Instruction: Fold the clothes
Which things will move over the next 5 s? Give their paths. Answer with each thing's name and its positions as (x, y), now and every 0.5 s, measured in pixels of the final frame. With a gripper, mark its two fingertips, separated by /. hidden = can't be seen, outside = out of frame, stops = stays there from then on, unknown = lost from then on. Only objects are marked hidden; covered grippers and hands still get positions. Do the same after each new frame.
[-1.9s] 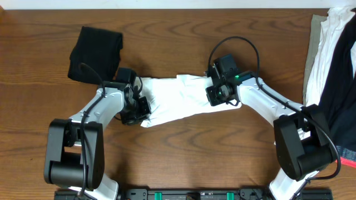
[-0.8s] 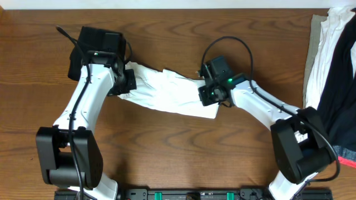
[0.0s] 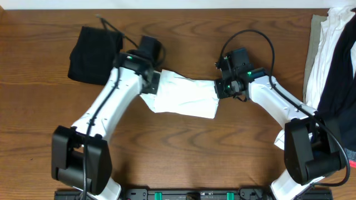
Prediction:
white garment: (181, 93) (186, 92) (191, 93) (193, 93) (195, 93) (195, 94) (195, 96) (196, 97) (198, 96) (200, 96) (201, 96)
robot's left gripper: (142, 85)/(143, 85) (165, 92)/(166, 93) (174, 97)/(174, 97) (174, 97)/(174, 97) (179, 100)/(180, 101) (182, 101)/(183, 101) (191, 97)/(191, 97) (199, 96)/(199, 97) (205, 97)/(206, 98) (209, 99)/(210, 99) (213, 96)/(214, 97)
robot's right gripper: (218, 89)/(220, 89) (226, 88)/(227, 88) (231, 86)/(231, 86) (228, 81)/(228, 81) (223, 85)/(223, 85) (218, 88)/(218, 88) (213, 89)/(213, 89) stops

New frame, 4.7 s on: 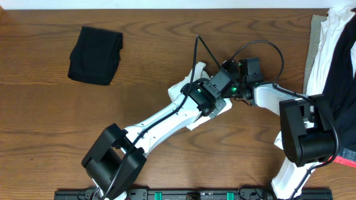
robot's left gripper: (211, 98)/(211, 98) (214, 96)/(214, 96) (213, 95)/(219, 99) (225, 84)/(236, 94) (189, 65)/(193, 67) (187, 76)/(189, 77) (181, 90)/(183, 90) (176, 81)/(177, 81) (173, 77)/(176, 78) (176, 89)/(178, 89) (177, 88)/(180, 88)
robot's right gripper: (213, 89)/(213, 89) (213, 89)/(213, 89) (212, 89)/(214, 88) (225, 76)/(237, 76) (224, 87)/(224, 87) (224, 97)/(224, 97) (223, 102)/(223, 102) (222, 101)/(222, 101) (209, 93)/(209, 93) (194, 109)/(194, 109) (197, 127)/(197, 127)

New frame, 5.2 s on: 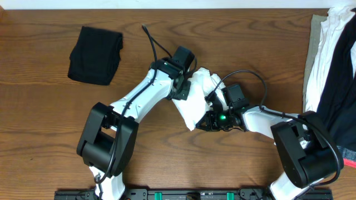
robot's left gripper: (176, 92)/(178, 93) (175, 93)/(176, 93) (186, 72)/(187, 72) (191, 82)/(192, 83) (192, 82)/(193, 82) (191, 69)/(193, 69) (180, 84)/(182, 85) (182, 84)/(184, 84) (176, 104)/(177, 104) (166, 87)/(182, 89) (163, 91)/(183, 94)
robot's right gripper: (196, 127)/(196, 127) (193, 116)/(193, 116) (206, 97)/(206, 97) (220, 102)/(220, 102) (225, 104)/(225, 104) (228, 89)/(228, 89) (225, 84)/(225, 84) (225, 101)/(225, 101) (231, 102)/(231, 102) (220, 97)/(220, 97) (203, 100)/(203, 100)

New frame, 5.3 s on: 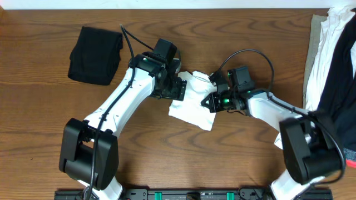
white garment: (197, 100) (196, 99) (195, 99) (195, 99) (195, 99) (195, 98) (184, 81) (174, 63) (146, 46) (119, 28) (104, 29)
robot's left gripper: (164, 92)/(184, 95) (164, 101)/(183, 104) (161, 103)/(181, 106) (167, 107)/(187, 110) (172, 112)/(188, 113) (181, 113)/(182, 113) (179, 99)/(180, 100) (158, 69)/(159, 69) (127, 52)/(129, 52) (106, 32)/(107, 32) (90, 33)/(92, 33)
robot's right gripper: (202, 104)/(202, 104) (199, 105)/(199, 105) (199, 105)/(199, 105) (199, 105)/(199, 105) (199, 105)/(199, 105) (199, 105)/(199, 105) (222, 81)/(236, 81) (239, 81)/(264, 83) stops

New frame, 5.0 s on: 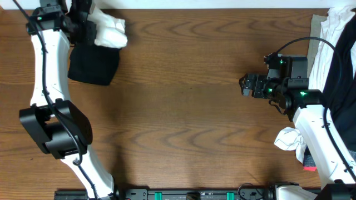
white garment: (104, 29) (99, 44) (97, 48) stops
robot's left gripper: (90, 33)/(92, 33) (80, 57)/(86, 57) (61, 60)/(84, 57) (77, 38)/(77, 38) (92, 57)/(93, 57) (80, 36)/(82, 34) (104, 35)/(105, 33) (114, 43)/(114, 42) (99, 27)/(101, 25) (58, 42)/(80, 24) (55, 44)/(78, 25)

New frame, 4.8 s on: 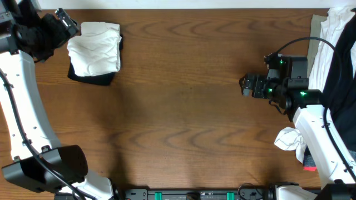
robot's right gripper: (240, 80)/(265, 83) (240, 80)/(265, 83) (240, 80)/(265, 83) (240, 80)/(265, 83) (246, 74)/(273, 76) (274, 103)/(310, 98) (269, 123)/(304, 116) (263, 107)/(294, 103) (259, 110)/(288, 110) stops

